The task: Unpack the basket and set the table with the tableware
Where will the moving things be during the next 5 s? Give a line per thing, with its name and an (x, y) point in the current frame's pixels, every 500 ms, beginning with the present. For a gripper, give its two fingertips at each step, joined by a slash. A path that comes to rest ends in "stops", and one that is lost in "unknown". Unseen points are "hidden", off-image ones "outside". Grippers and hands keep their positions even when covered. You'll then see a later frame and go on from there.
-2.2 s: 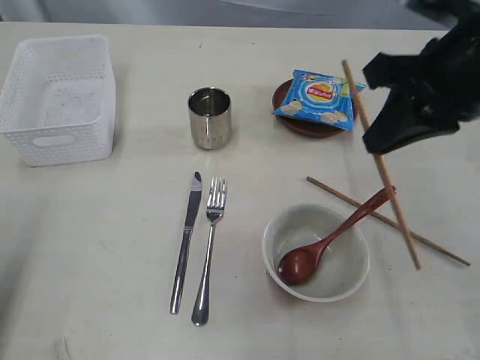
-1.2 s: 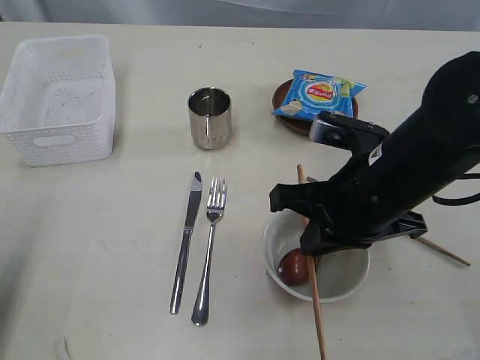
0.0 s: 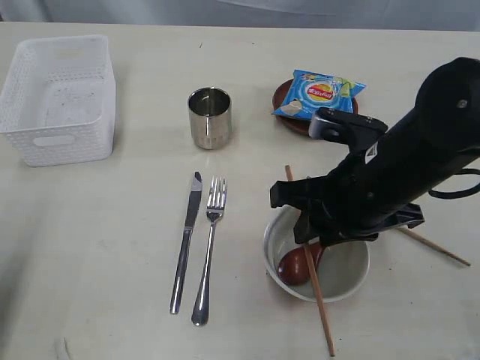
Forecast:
brown wooden chopstick: (389, 221) (389, 221) (389, 221) (389, 221) (389, 221) (408, 215) (428, 208) (449, 194) (454, 171) (368, 226) (334, 244)
robot's right gripper: (296, 236)/(322, 240) (349, 169)/(378, 168) (442, 220)/(460, 206) (418, 237)/(433, 222) (407, 243)/(420, 228) (405, 236)/(412, 228) (417, 230)/(419, 228) (469, 211)/(472, 208) (450, 172)/(455, 171) (367, 243)/(372, 243) (331, 245)/(335, 245)

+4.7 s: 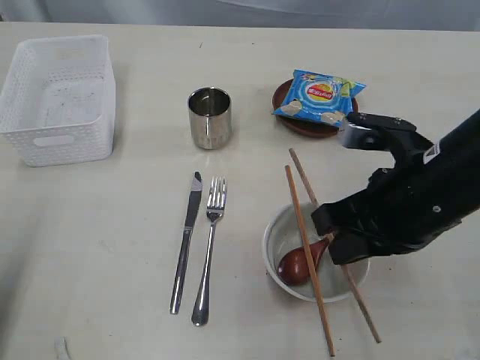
robot's right gripper: (336, 256)/(341, 255) (334, 253)/(339, 254) (339, 264)/(343, 265) (339, 261)/(344, 262) (315, 233)/(349, 232) (316, 266)/(355, 252) (303, 270)/(350, 252) (292, 266)/(339, 248) (291, 261)/(338, 243) (307, 250)/(357, 229) (299, 265)/(356, 244)

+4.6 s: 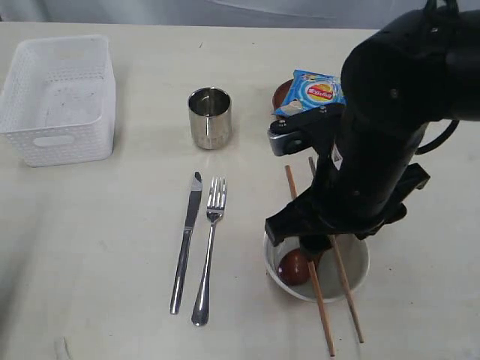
reddish-brown wooden chopstick: (310, 260) (310, 260) (310, 260) (319, 258) stops
robot's right gripper: (308, 254)/(358, 234) (297, 264)/(353, 242) (297, 270)/(352, 251) (314, 264)/(336, 256) (310, 265)/(340, 255) (304, 264)/(344, 250) (338, 153)/(339, 153) (414, 90)/(414, 90) outside outside outside

